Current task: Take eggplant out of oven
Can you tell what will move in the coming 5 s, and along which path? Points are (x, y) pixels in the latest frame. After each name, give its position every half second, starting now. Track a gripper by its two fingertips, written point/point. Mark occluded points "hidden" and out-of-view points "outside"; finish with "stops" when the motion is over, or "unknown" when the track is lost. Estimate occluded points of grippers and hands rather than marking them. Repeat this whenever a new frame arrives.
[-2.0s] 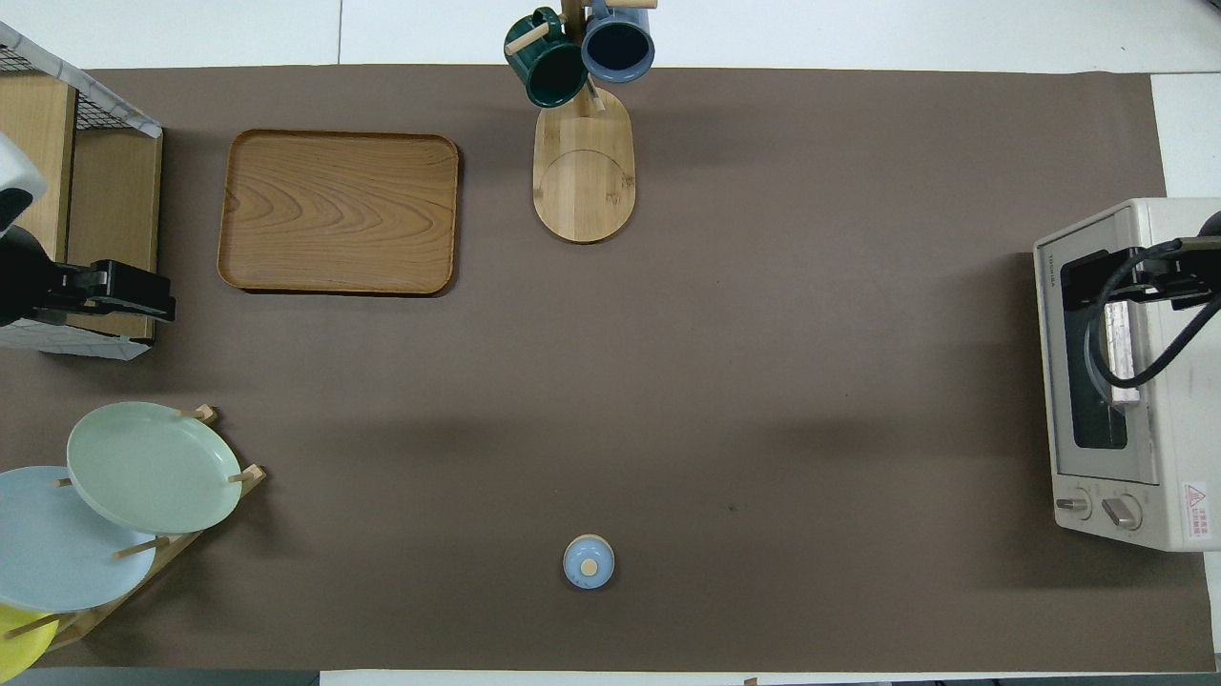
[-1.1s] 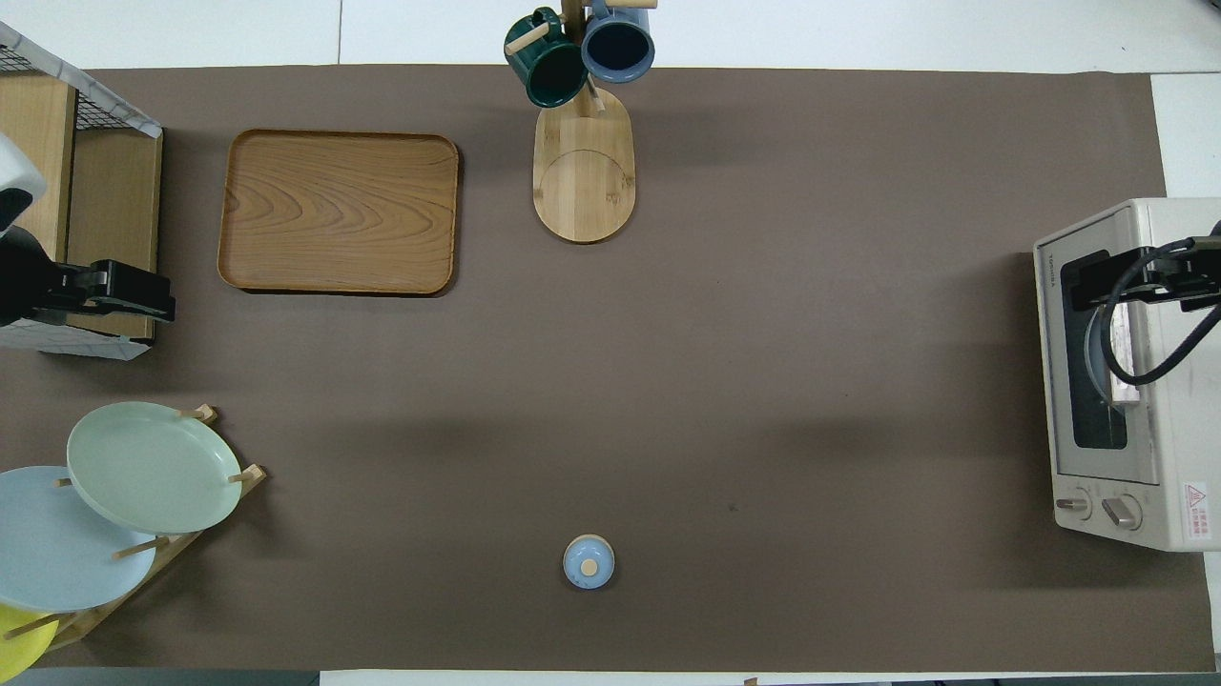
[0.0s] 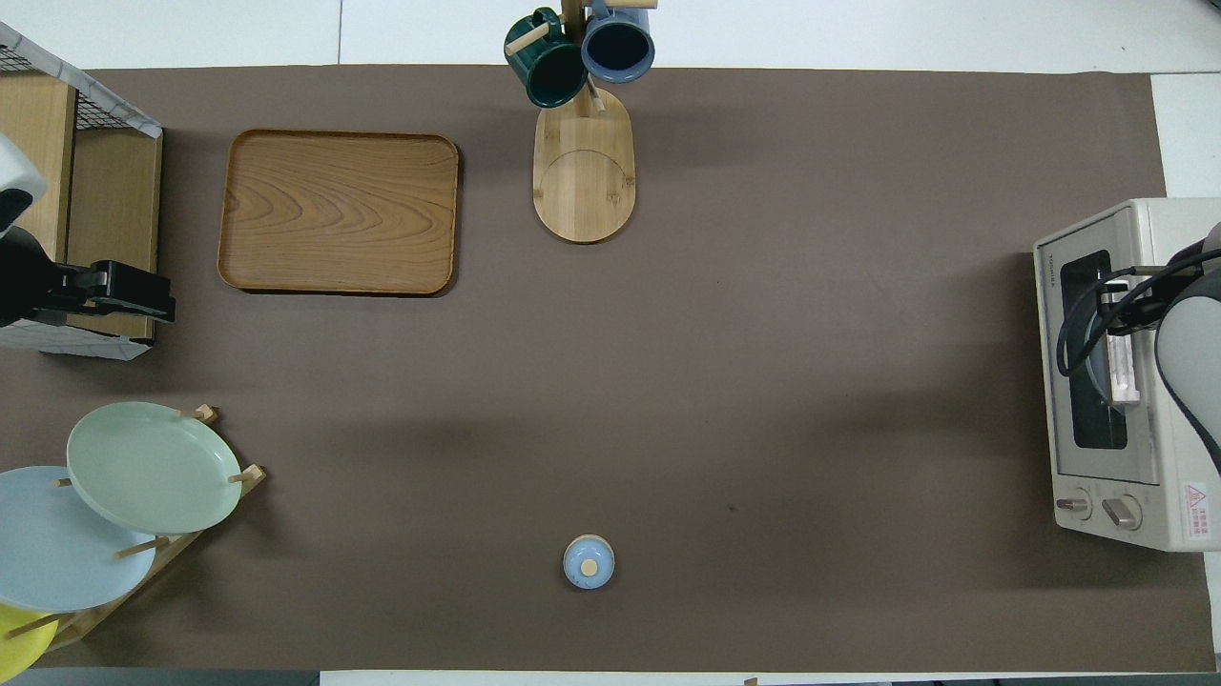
toaster oven door: (1095, 347) (1095, 347) (1082, 347) (1013, 354) (996, 356) stops
light blue plate: hidden hidden hidden hidden hidden (1143, 351) hidden hidden hidden (1077, 346) (1059, 332)
robot's left gripper: (161, 308)/(58, 312) (161, 308)/(58, 312) (161, 308)/(58, 312) (161, 308)/(58, 312) (162, 306)/(58, 311) (160, 293)/(56, 298) (160, 283)/(56, 288) (166, 289)/(64, 294) (179, 318)/(80, 323) stops
robot's right gripper: (1116, 326)/(1115, 325) (1111, 335)/(1110, 335) (1051, 334)/(1050, 334) (949, 328)/(948, 328) (923, 332)/(922, 332) (895, 332)/(894, 332) (918, 306)/(892, 303) (994, 325)/(950, 320) (1030, 341)/(990, 338) (1015, 353)/(1002, 353) (939, 338)/(937, 338)

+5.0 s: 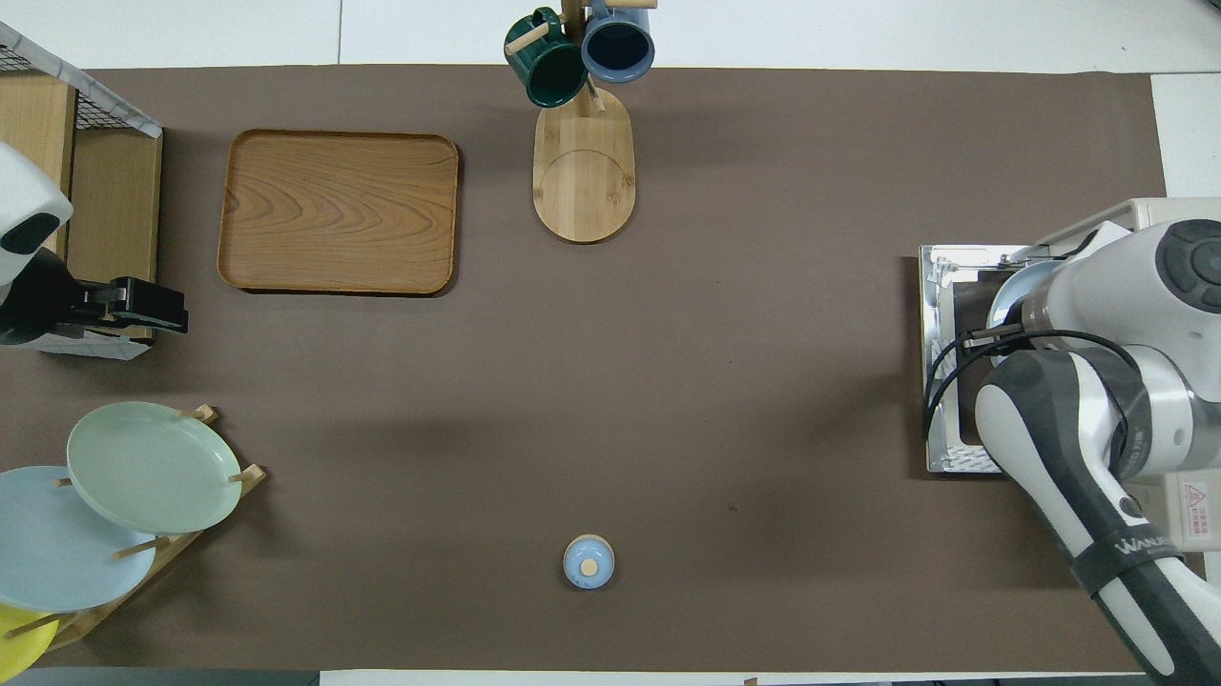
light blue plate: (1059, 332) hidden hidden (588, 402) hidden (578, 389) stops
dark purple eggplant: hidden hidden (797, 345) (612, 410) hidden (597, 398) stops
robot's left gripper: (174, 320)/(75, 325) (161, 310)/(66, 321) (165, 292)/(76, 311) (157, 284)/(71, 308) (157, 282)/(72, 309) (201, 254)/(117, 281) (423, 312)/(337, 307) (567, 387)/(498, 356) (609, 389)/(549, 360) (617, 392)/(560, 364) (598, 381)/(567, 367)
robot's right gripper: (952, 341)/(950, 342) (777, 337)/(774, 337) (562, 375)/(560, 375) (514, 394)/(512, 394) (551, 353)/(519, 348) (714, 296)/(696, 295) (852, 330)/(844, 330) (883, 345)/(875, 345) (895, 351)/(886, 351) (907, 352)/(901, 352) (911, 352)/(904, 352)

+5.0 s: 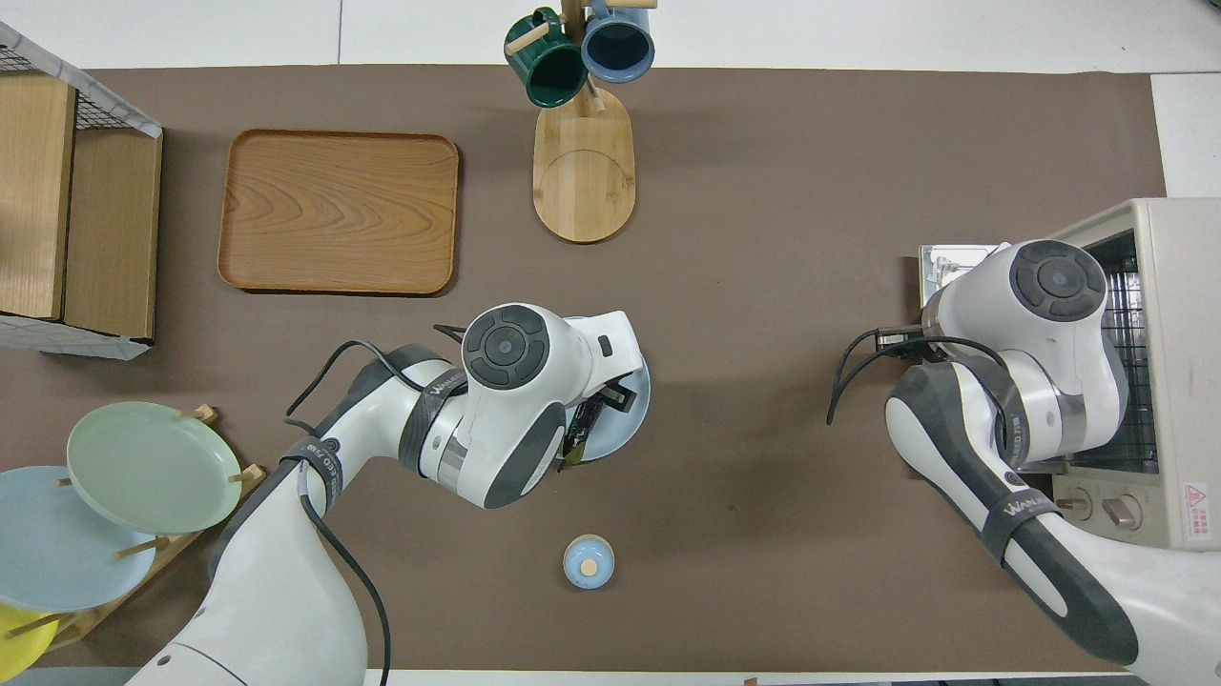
toaster oven door: (988, 358) (1002, 355) (1032, 350) (1063, 347) (1078, 347) (1087, 347) stops
dark purple eggplant: (595, 398) (549, 373) (457, 305) (354, 232) (325, 216) stops
robot's left gripper: (602, 383)/(567, 367) (586, 375)/(563, 365) (482, 281)/(454, 276) (341, 213)/(315, 215) (328, 195)/(303, 197) (334, 201)/(307, 203) (318, 174)/(250, 179) (229, 179)/(144, 190) (185, 286)/(90, 296) (188, 306)/(90, 314) (189, 312)/(85, 315)
robot's right gripper: (910, 352)/(903, 353) (924, 349)/(916, 350) (998, 333)/(987, 335) (1068, 329)/(1055, 331) (1093, 329)/(1078, 332) (1112, 337)/(1099, 339) (1121, 340)/(1120, 340) (1134, 336)/(1102, 340) (1174, 331)/(1080, 338) outside/(1123, 315) outside/(1120, 314)

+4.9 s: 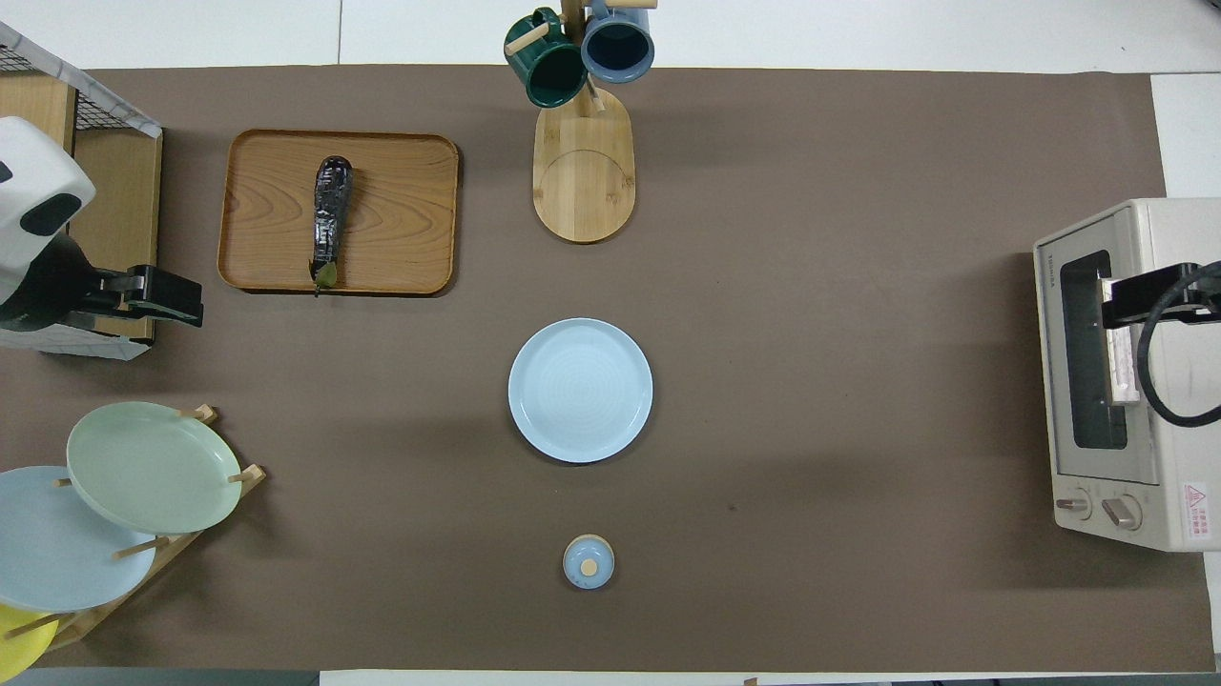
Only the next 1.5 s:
robot's right gripper: outside/(1114, 315) outside/(1137, 319) outside/(1154, 310) outside/(1151, 303)

